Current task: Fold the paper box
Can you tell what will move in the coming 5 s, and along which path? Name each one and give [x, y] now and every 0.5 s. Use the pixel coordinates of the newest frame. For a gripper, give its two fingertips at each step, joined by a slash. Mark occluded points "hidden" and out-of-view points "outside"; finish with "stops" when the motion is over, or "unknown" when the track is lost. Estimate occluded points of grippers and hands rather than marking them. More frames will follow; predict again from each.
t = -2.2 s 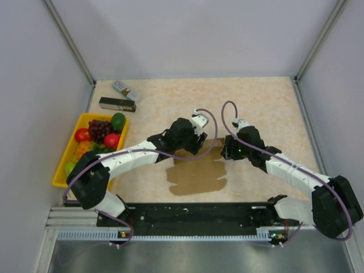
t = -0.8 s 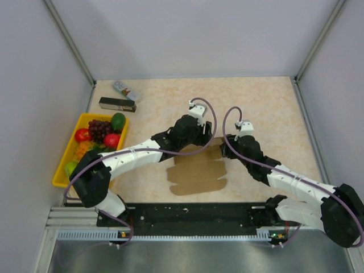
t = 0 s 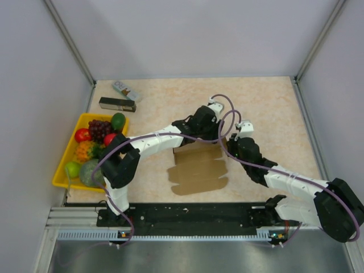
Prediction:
robot's left gripper: [209, 132]/[219, 137] [207, 137]/[217, 142] [210, 138]/[216, 141] [212, 138]/[215, 140] stops
robot's right gripper: [227, 142]/[227, 142] [227, 142]/[227, 142] [229, 146]/[232, 146] [230, 140]/[233, 140] [228, 139]/[234, 139] [227, 143]/[239, 144] [227, 152]/[230, 153] [220, 151]/[224, 153] [217, 150]/[220, 152] [213, 153]/[214, 154] [211, 154]/[211, 154]

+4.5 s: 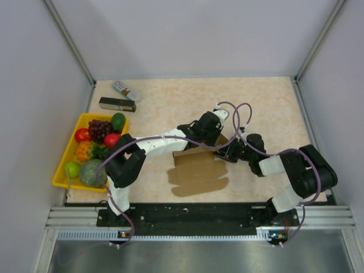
brown paper box: [198, 167] [198, 167] [198, 167] [198, 167] [197, 167] [197, 167] [198, 169] [199, 171] [199, 171] [198, 173] [200, 178]
robot's left gripper: [215, 139]/[215, 139] [214, 139]/[214, 139] [215, 139]/[215, 139] [214, 139]/[214, 139] [214, 139]/[214, 139] [215, 139]/[215, 139] [210, 138]/[216, 142] [197, 137]/[210, 145] [203, 142]/[212, 155] [202, 146]/[209, 155] [203, 149]/[208, 157]
robot's right gripper: [213, 153]/[214, 154] [211, 154]/[211, 154] [210, 154]/[210, 154] [215, 156]/[215, 156] [231, 150]/[238, 151] [223, 141]/[230, 140] [225, 142]/[225, 142] [226, 143]/[226, 143] [226, 145]/[226, 145] [224, 146]/[224, 146] [220, 151]/[220, 151]

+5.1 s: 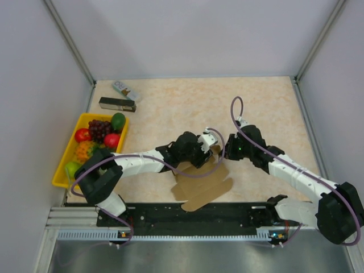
brown paper box: [201, 179] [200, 180] [200, 180] [200, 180] [199, 181] [195, 183] [196, 179] [198, 173] [199, 167] [201, 169] [202, 172]
robot's left gripper: [203, 151]/[208, 159] [200, 149]/[211, 163] [209, 136]/[221, 143] [209, 142]/[217, 147] [209, 148]/[214, 152] [203, 146]/[214, 156] [187, 142]/[202, 152] [188, 154]/[198, 164] [189, 147]/[196, 153] [190, 149]/[197, 155] [192, 151]/[199, 158]
robot's right gripper: [219, 154]/[219, 154] [221, 154]/[221, 154] [221, 155]/[221, 155] [221, 155]/[221, 155] [221, 155]/[221, 155] [220, 155]/[220, 155] [220, 154]/[220, 154] [214, 148]/[214, 148] [210, 132]/[210, 132] [214, 138]/[214, 138] [214, 149]/[214, 149]

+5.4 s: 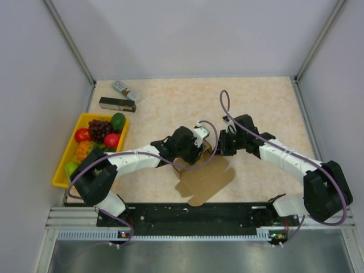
robot's right gripper: [211, 154]/[211, 154] [206, 152]/[209, 151] [207, 151]/[209, 150] [213, 151]/[213, 151] [212, 150]/[214, 152] [216, 147]/[218, 153] [237, 133]/[237, 147] [234, 134]/[237, 136] [221, 139]/[223, 140] [217, 146]/[218, 147] [213, 150]/[216, 150]

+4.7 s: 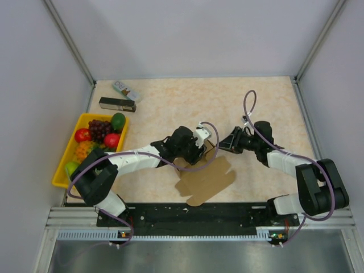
brown paper box: [203, 173] [203, 173] [202, 173] [202, 172] [202, 173] [200, 174] [201, 175] [202, 171] [203, 169] [202, 166] [199, 165]
robot's left gripper: [196, 151]/[202, 158] [196, 152]/[201, 158] [194, 152]/[200, 158] [194, 151]/[200, 158] [194, 151]/[199, 158] [192, 153]/[197, 158] [192, 153]/[199, 160] [164, 130]/[177, 133] [159, 158]/[174, 162] [165, 158]/[179, 162] [165, 156]/[178, 160]
robot's right gripper: [216, 145]/[218, 147] [210, 152]/[214, 150] [207, 152]/[212, 148] [207, 151]/[212, 146] [205, 151]/[208, 147] [202, 149]/[204, 147] [202, 145]/[202, 145] [207, 141]/[207, 141] [210, 140]/[211, 140] [209, 144]/[214, 141] [207, 141]/[207, 141]

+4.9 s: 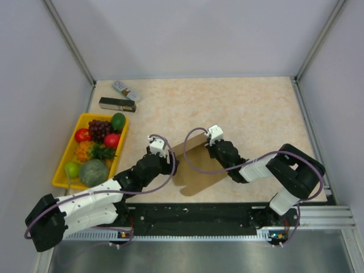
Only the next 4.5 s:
robot's left gripper: [165, 157]/[179, 160] [158, 153]/[172, 156] [173, 142]/[181, 144] [178, 148]/[183, 149] [181, 152]/[184, 153] [177, 154]/[183, 155] [176, 154]/[182, 156] [169, 140]/[186, 147] [175, 144]/[190, 155] [174, 141]/[190, 151]
robot's right gripper: [207, 141]/[207, 141] [205, 145]/[213, 140] [222, 132]/[225, 131] [195, 130]/[195, 130] [200, 143]/[200, 143] [201, 129]/[201, 129] [199, 137]/[199, 137] [206, 130]/[209, 133] [224, 169]/[232, 174] [225, 171]/[229, 173]

